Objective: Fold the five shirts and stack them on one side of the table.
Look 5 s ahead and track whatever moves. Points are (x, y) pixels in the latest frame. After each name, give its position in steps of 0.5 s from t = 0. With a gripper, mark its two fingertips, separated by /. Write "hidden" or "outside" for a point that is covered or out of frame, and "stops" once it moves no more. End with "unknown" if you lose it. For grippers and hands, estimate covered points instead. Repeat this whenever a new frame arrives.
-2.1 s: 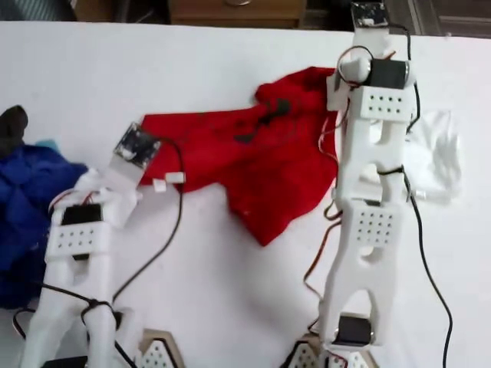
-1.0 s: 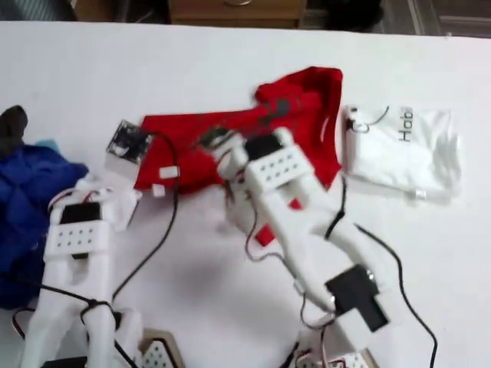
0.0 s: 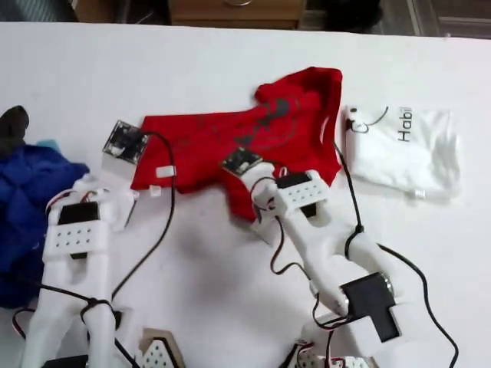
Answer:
red shirt with dark print: (257, 149) (257, 149) (257, 149) (257, 149) (257, 149) (258, 150) (259, 150) (257, 147) (261, 150) (294, 169) (275, 212)
left gripper: (127, 188)/(133, 191) (127, 188)/(133, 191) (127, 188)/(133, 191) (127, 188)/(133, 191) (127, 188)/(133, 191) (127, 188)/(133, 191) (125, 182)/(130, 185) (113, 168)/(119, 172) (98, 159)/(105, 162) (73, 167)/(80, 170) (35, 185)/(43, 188)
right gripper: (270, 218)/(285, 203) (271, 212)/(288, 198) (272, 213)/(289, 200) (272, 220)/(288, 206) (269, 224)/(283, 211) (268, 226)/(278, 216) (282, 210)/(288, 206) (325, 174)/(332, 171) (373, 141)/(382, 138) (430, 121)/(444, 118) (462, 148)/(482, 145)

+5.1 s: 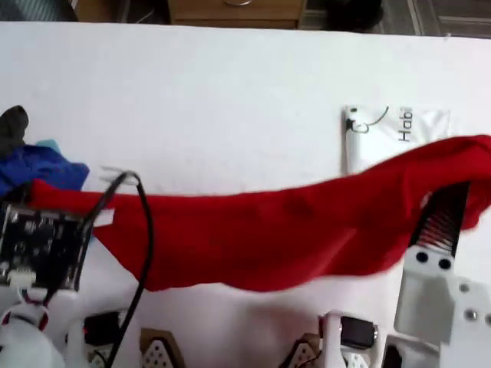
red shirt with dark print: (269, 222) (283, 247) (285, 254) (283, 234) (288, 226) (276, 231) (263, 203) (250, 175) (241, 163) (239, 177) (240, 182)
left gripper: (27, 189)/(35, 192) (16, 201)/(25, 203) (18, 202)/(28, 204) (30, 192)/(39, 194) (29, 184)/(38, 187) (35, 172)/(44, 174) (66, 140)/(74, 142) (97, 109)/(104, 111) (119, 95)/(125, 97) (127, 108)/(133, 110) (128, 119)/(134, 121)
right gripper: (467, 156)/(488, 153) (470, 205)/(489, 205) (469, 203)/(488, 202) (463, 152)/(482, 149) (458, 141)/(476, 138) (453, 128)/(470, 124) (410, 96)/(424, 93) (368, 63)/(377, 61) (334, 55)/(341, 53) (311, 82)/(318, 81) (311, 91)/(318, 90)

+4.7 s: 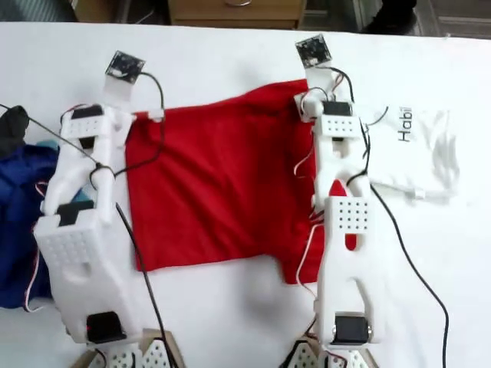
red shirt with dark print: (240, 181) (240, 182) (240, 185) (242, 188) (247, 198) (251, 207) (249, 211) (248, 214) stops
left gripper: (129, 117)/(135, 120) (128, 120)/(134, 122) (126, 127)/(132, 130) (121, 138)/(127, 141) (116, 149)/(122, 153) (126, 194)/(132, 197) (133, 221)/(139, 224) (135, 240)/(145, 246) (129, 239)/(145, 250) (123, 226)/(140, 238) (118, 213)/(136, 226)
right gripper: (307, 92)/(314, 90) (315, 91)/(321, 90) (322, 93)/(329, 91) (333, 87)/(340, 86) (345, 102)/(352, 100) (341, 161)/(348, 159) (346, 209)/(352, 206) (346, 242)/(357, 235) (343, 246)/(359, 235) (340, 241)/(359, 229) (337, 236)/(358, 222)

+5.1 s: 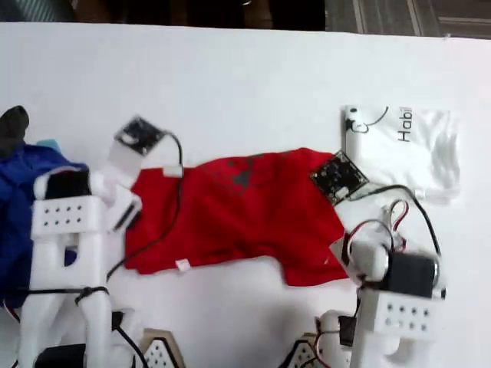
red shirt with dark print: (247, 215) (247, 215) (247, 215) (242, 205) (237, 200) (236, 199) (236, 199) (235, 201) stops
left gripper: (117, 211)/(135, 223) (122, 178)/(142, 189) (146, 171)/(166, 180) (140, 156)/(158, 163) (130, 149)/(148, 156) (145, 147)/(164, 155) (149, 177)/(168, 186) (140, 188)/(158, 197) (127, 199)/(145, 208) stops
right gripper: (337, 235)/(357, 221) (316, 185)/(337, 176) (304, 165)/(324, 158) (304, 158)/(324, 152) (314, 154)/(334, 149) (318, 143)/(338, 138) (312, 148)/(332, 142) (295, 201)/(313, 191) (275, 238)/(292, 224) (270, 252)/(286, 236) (270, 261)/(286, 245)

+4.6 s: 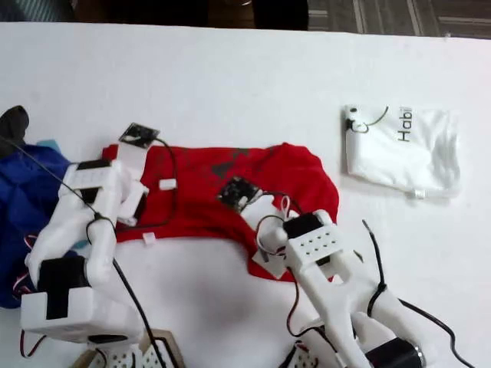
red shirt with dark print: (233, 202) (233, 202) (233, 202) (233, 202) (233, 203) (228, 198) (223, 190) (219, 185) stops
right gripper: (270, 254)/(286, 238) (270, 263)/(286, 246) (269, 270)/(285, 253) (269, 272)/(284, 256) (278, 262)/(286, 255) (287, 223)/(293, 216) (294, 178)/(302, 169) (301, 147)/(311, 135) (308, 177)/(323, 158) (311, 204)/(325, 188) (338, 189)/(351, 173)

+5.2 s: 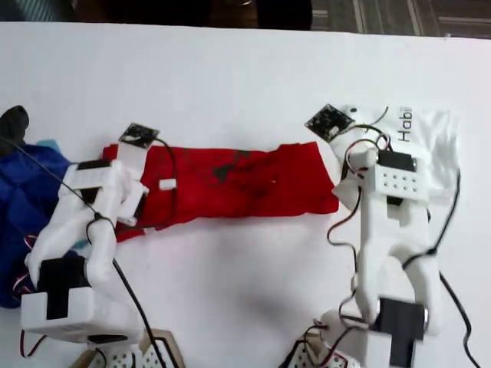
right gripper: (340, 191)/(354, 175) (335, 215)/(349, 200) (323, 217)/(337, 202) (322, 202)/(336, 187) (325, 190)/(337, 176) (339, 195)/(349, 182) (348, 183)/(361, 170) (313, 171)/(329, 158) (301, 198)/(318, 185) (289, 202)/(305, 189) (276, 198)/(293, 184)

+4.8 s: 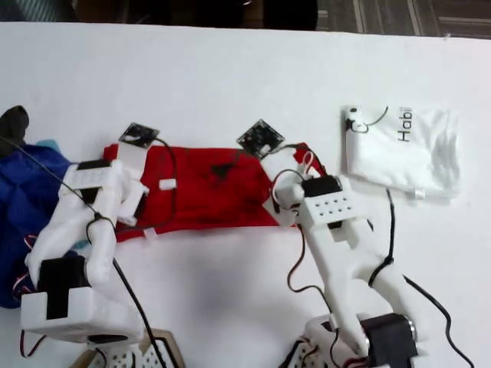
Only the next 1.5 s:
right gripper: (280, 200)/(297, 186) (270, 195)/(286, 181) (259, 190)/(276, 176) (249, 185)/(265, 170)

